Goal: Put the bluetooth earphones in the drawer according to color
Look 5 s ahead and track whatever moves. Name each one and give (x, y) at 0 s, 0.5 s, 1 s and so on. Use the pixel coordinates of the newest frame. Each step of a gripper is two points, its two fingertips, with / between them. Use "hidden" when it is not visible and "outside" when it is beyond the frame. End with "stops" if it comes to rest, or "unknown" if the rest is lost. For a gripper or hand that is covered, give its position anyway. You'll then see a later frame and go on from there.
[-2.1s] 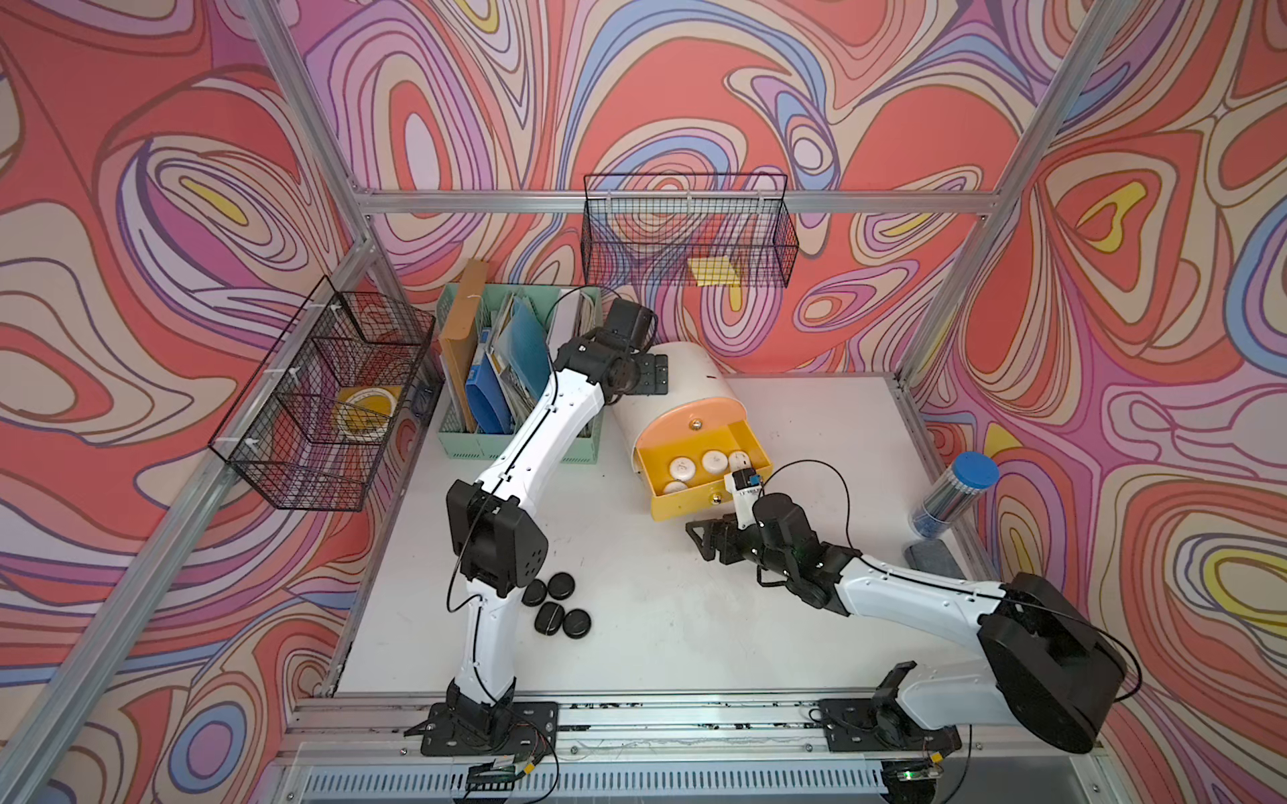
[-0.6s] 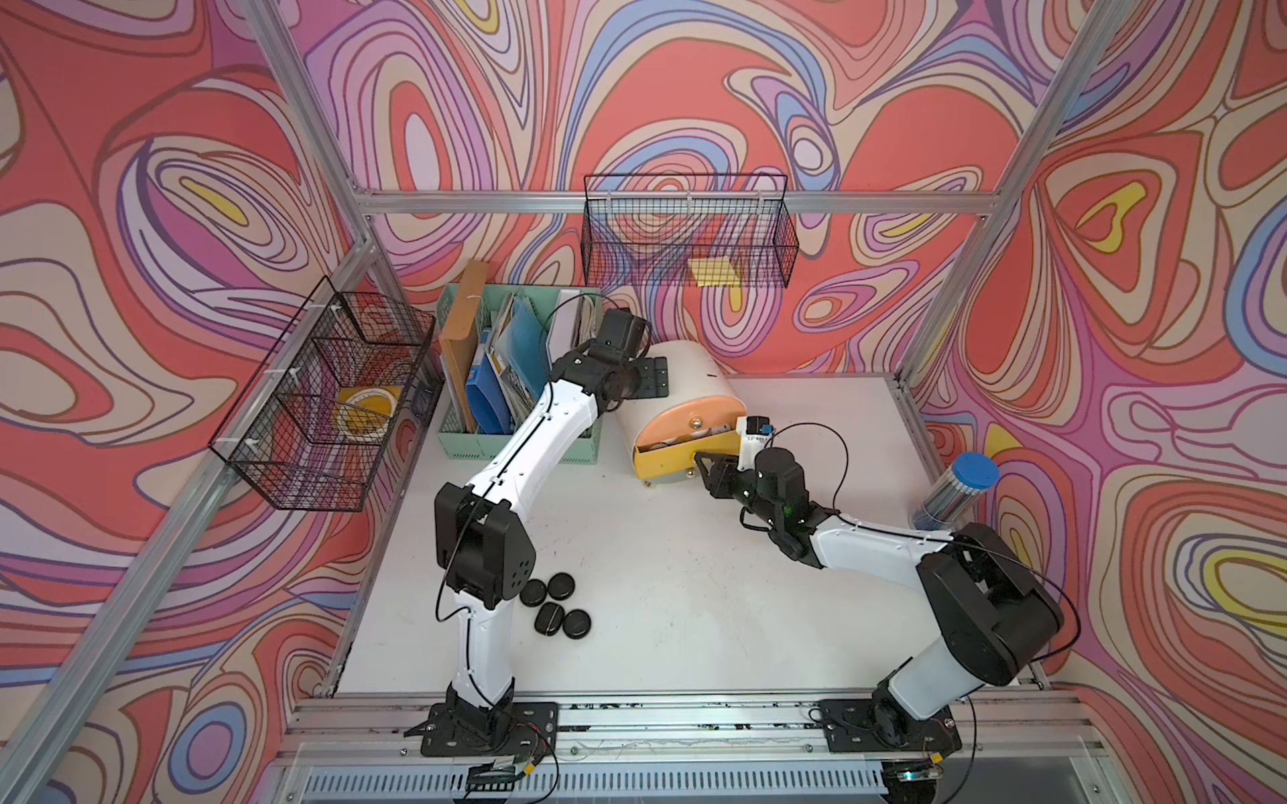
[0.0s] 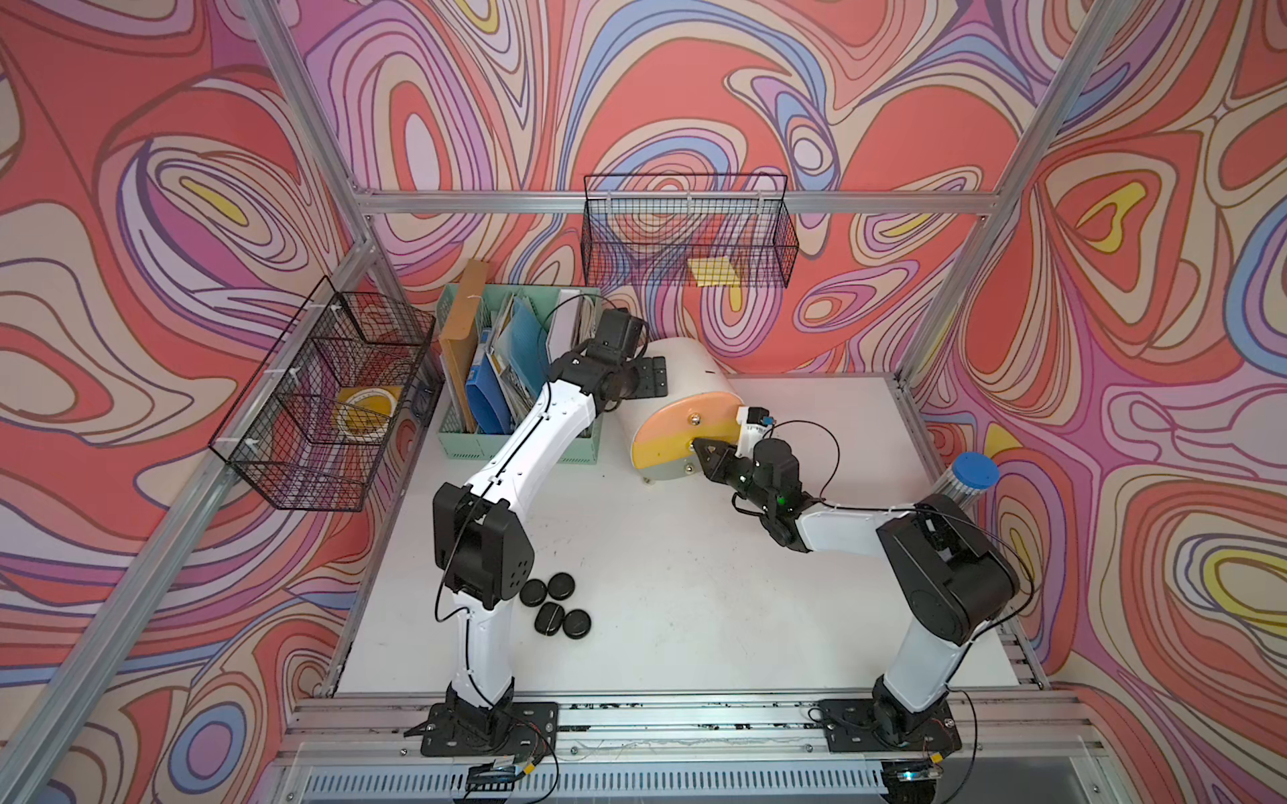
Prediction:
white rounded drawer cabinet: (678, 404) (678, 404) (678, 404) (678, 404) (679, 402) (686, 406) (696, 411) (707, 417) stops
yellow drawer: (682, 430) (682, 428) (682, 428) (682, 428) (682, 428) (689, 431) (700, 437) (710, 443) stops
grey-green drawer: (680, 452) (680, 452) (680, 452) (680, 452) (680, 452) (687, 457) (698, 465) (708, 473) (713, 480) stops
robot's left gripper: (619, 382)/(664, 379) (618, 385)/(663, 382) (618, 386)/(663, 381) (618, 385)/(662, 380) (617, 385)/(662, 380) (617, 386)/(661, 381) (613, 391)/(658, 385) (609, 410)/(653, 405) (604, 434)/(648, 429) (631, 440)/(678, 444) (640, 442)/(686, 446)
robot's right gripper: (695, 441)/(701, 443) (691, 473)/(707, 479) (682, 470)/(695, 476) (683, 466)/(691, 472) (685, 465)/(689, 469) (690, 469)/(695, 473) (703, 483)/(707, 487) (711, 496)/(716, 501) (715, 503)/(721, 508) stops

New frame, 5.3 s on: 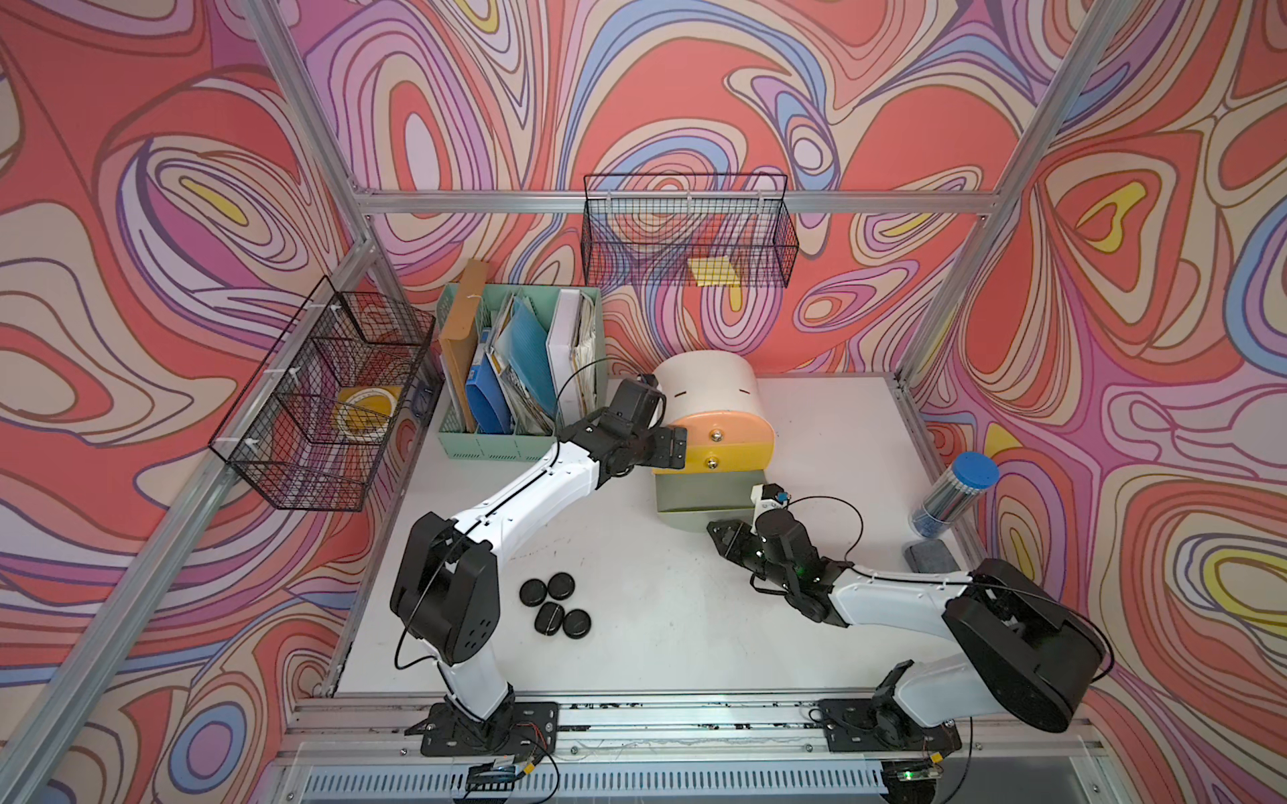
robot's left gripper: (639, 441)/(685, 445) (639, 442)/(685, 445) (636, 455)/(682, 457) (637, 456)/(682, 458) (634, 462)/(679, 463) (579, 503)/(629, 492) (525, 595)/(573, 570) (531, 632)/(573, 611) (558, 618)/(595, 604) (560, 610)/(591, 601) (564, 607)/(595, 600)
robot's right gripper: (710, 527)/(717, 531) (715, 545)/(717, 545) (711, 521)/(735, 530) (747, 491)/(779, 503) (756, 502)/(790, 512) (765, 492)/(814, 506) (776, 494)/(825, 509) (767, 502)/(814, 515) stops

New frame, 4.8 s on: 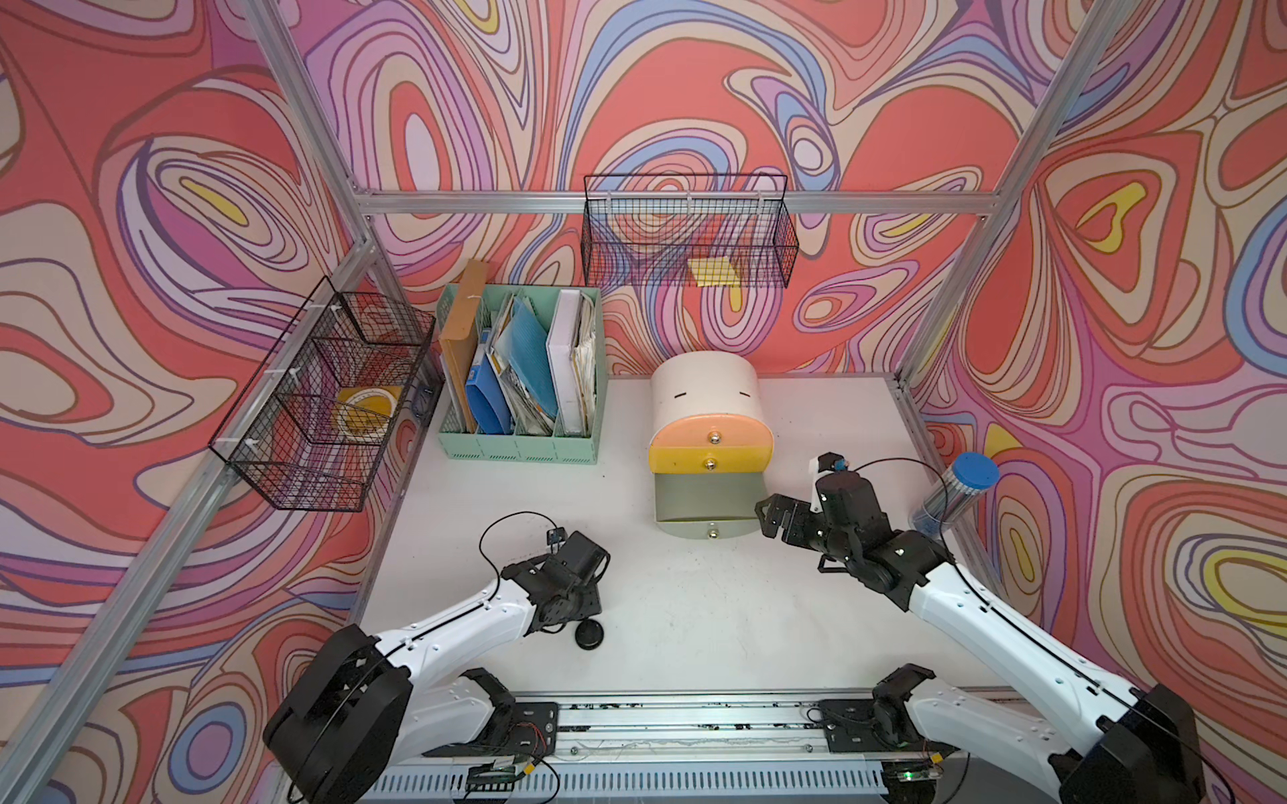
robot's left gripper: (566, 605)/(593, 598) (562, 608)/(594, 602) (573, 601)/(599, 598) (600, 563)/(627, 562) (649, 511)/(675, 511) (673, 496)/(706, 499) (646, 498)/(692, 502) (576, 535)/(625, 531) (545, 532)/(593, 520) (532, 532)/(581, 517) (530, 531)/(578, 515)
robot's right gripper: (760, 507)/(806, 519) (762, 506)/(808, 516) (760, 507)/(806, 516) (761, 506)/(807, 514) (760, 514)/(805, 521) (752, 522)/(795, 527) (743, 535)/(781, 536) (692, 581)/(724, 562) (635, 649)/(660, 602) (593, 668)/(615, 616) (579, 650)/(593, 619)

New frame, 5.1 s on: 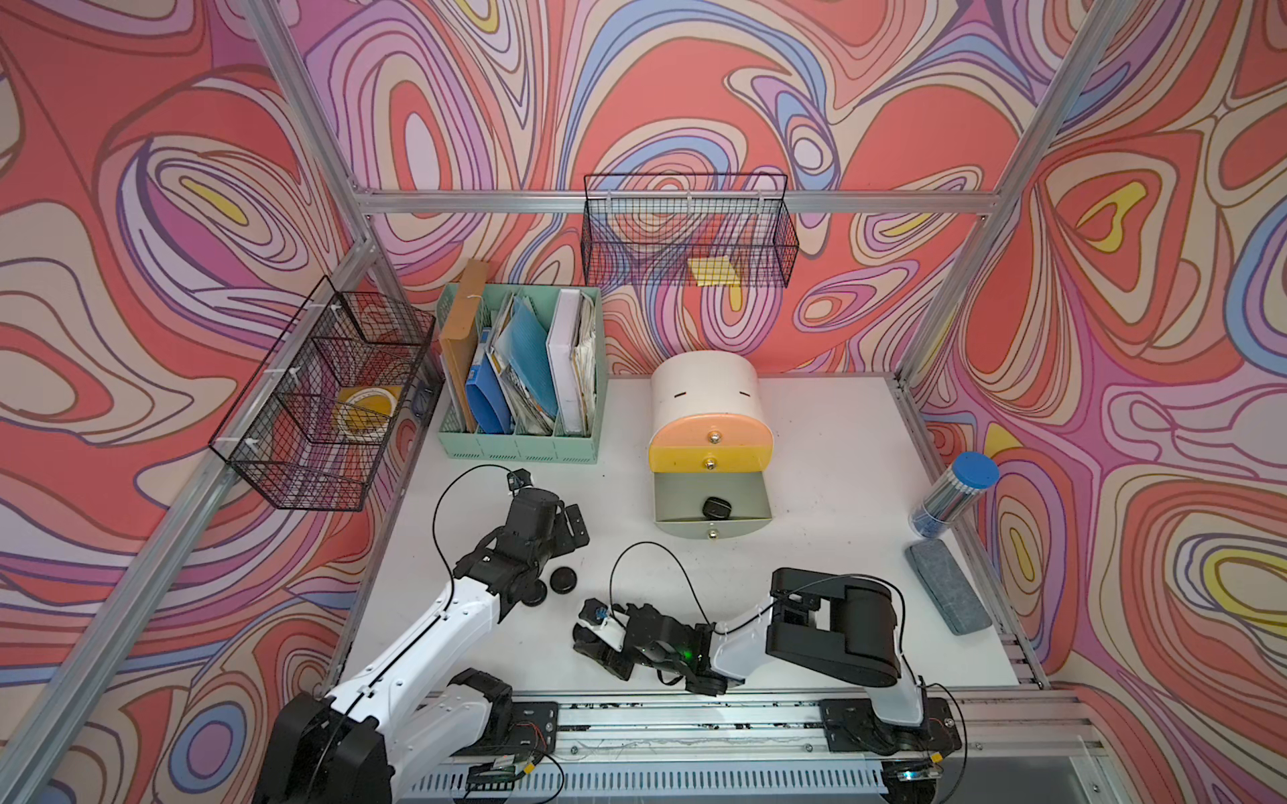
black round earphone case: (587, 633) (595, 631) (619, 561) hidden hidden hidden (724, 517) stops
robot's left gripper: (529, 531)/(578, 516) (529, 533)/(577, 518) (528, 533)/(577, 517) (531, 533)/(579, 517) (528, 533)/(576, 516) (514, 551)/(562, 528) (506, 594)/(541, 570) (513, 611)/(545, 593) (519, 603)/(549, 588) (521, 594)/(551, 579) (523, 593)/(549, 580)
robot's right gripper: (578, 647)/(589, 620) (586, 640)/(599, 614) (610, 565)/(630, 544) (672, 509)/(695, 498) (707, 492)/(737, 485) (707, 485)/(750, 477) (714, 508)/(757, 498) (711, 513)/(753, 503) (711, 516)/(753, 506) stops

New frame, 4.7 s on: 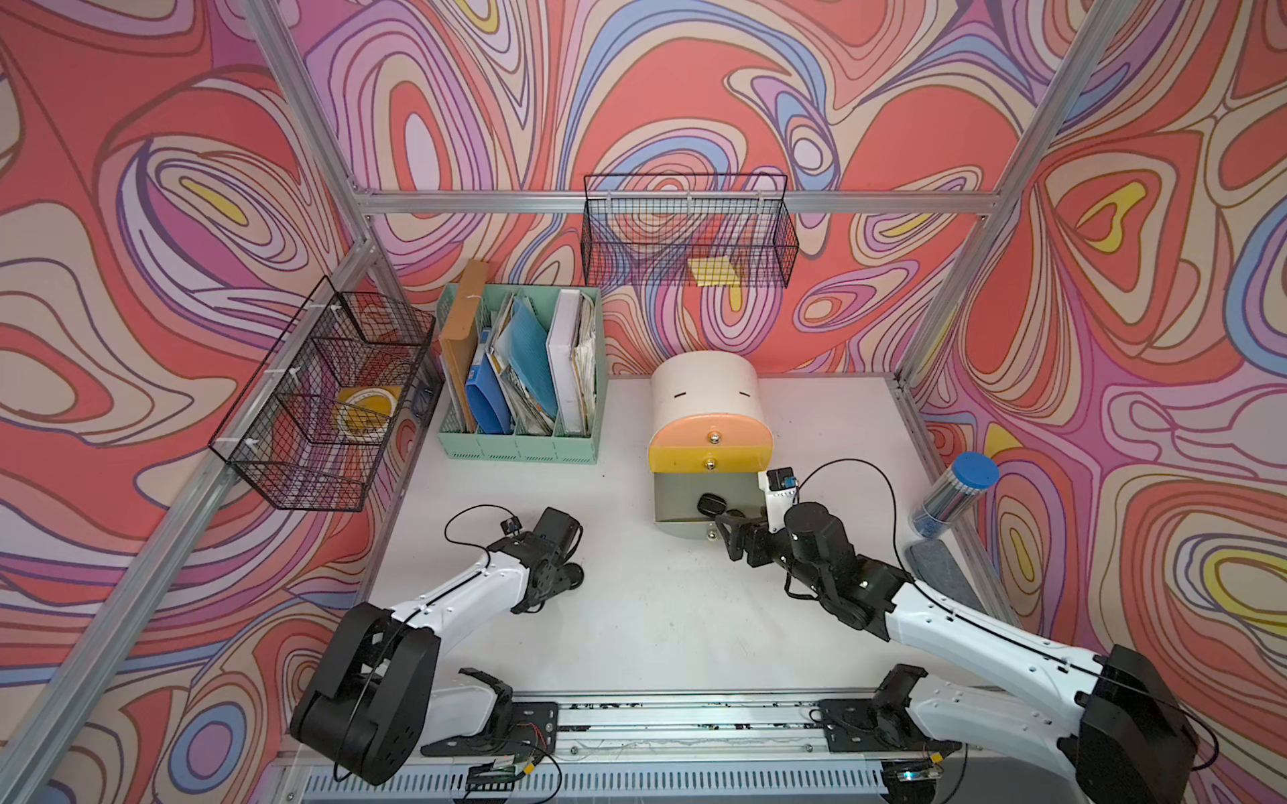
robot's left gripper: (523, 594)/(549, 580) (523, 591)/(549, 577) (543, 573)/(570, 562) (628, 513)/(656, 509) (667, 484)/(694, 485) (658, 478)/(707, 482) (606, 513)/(658, 514) (548, 571)/(599, 563) (554, 583)/(587, 575) (559, 578)/(586, 572) (566, 579)/(593, 574)
robot's right gripper: (719, 519)/(761, 510) (721, 521)/(762, 512) (722, 521)/(764, 512) (723, 523)/(764, 515) (726, 533)/(767, 525) (725, 537)/(766, 529) (719, 544)/(758, 535) stops

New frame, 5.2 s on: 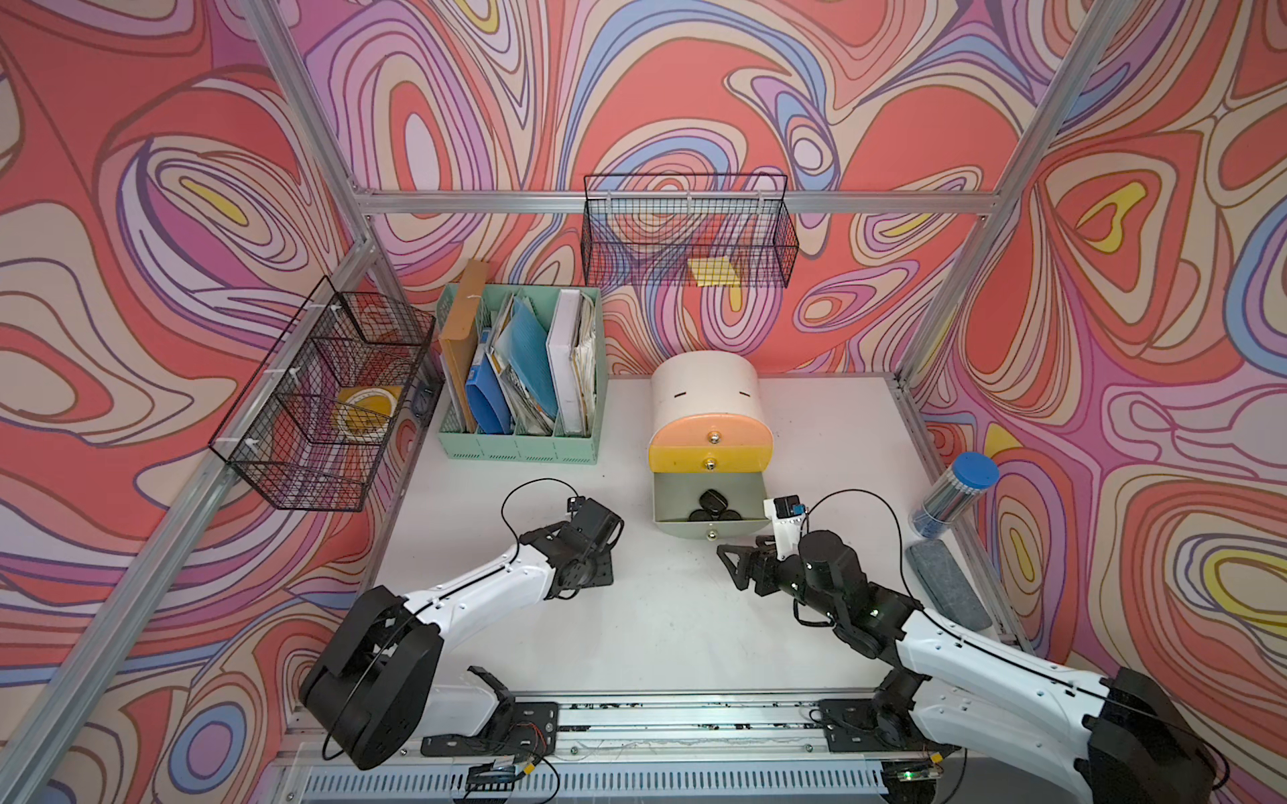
grey-green drawer: (712, 503) (712, 503) (712, 503) (712, 503) (712, 503) (712, 503) (712, 502) (712, 501) (711, 490) (709, 479) (708, 472)
robot's left gripper: (578, 570)/(605, 567) (605, 540)/(632, 538) (653, 508)/(681, 509) (721, 485)/(748, 490) (720, 488)/(769, 500) (694, 415)/(751, 430) (660, 376)/(712, 383) (663, 386)/(713, 391) stops
robot's right gripper: (721, 549)/(756, 540) (725, 547)/(762, 540) (738, 547)/(778, 544) (743, 549)/(784, 547) (742, 549)/(785, 547) (728, 560)/(765, 554) (717, 561)/(740, 559) (711, 547)/(730, 547) (705, 512)/(725, 515) (698, 502)/(713, 506) (705, 516)/(713, 519)

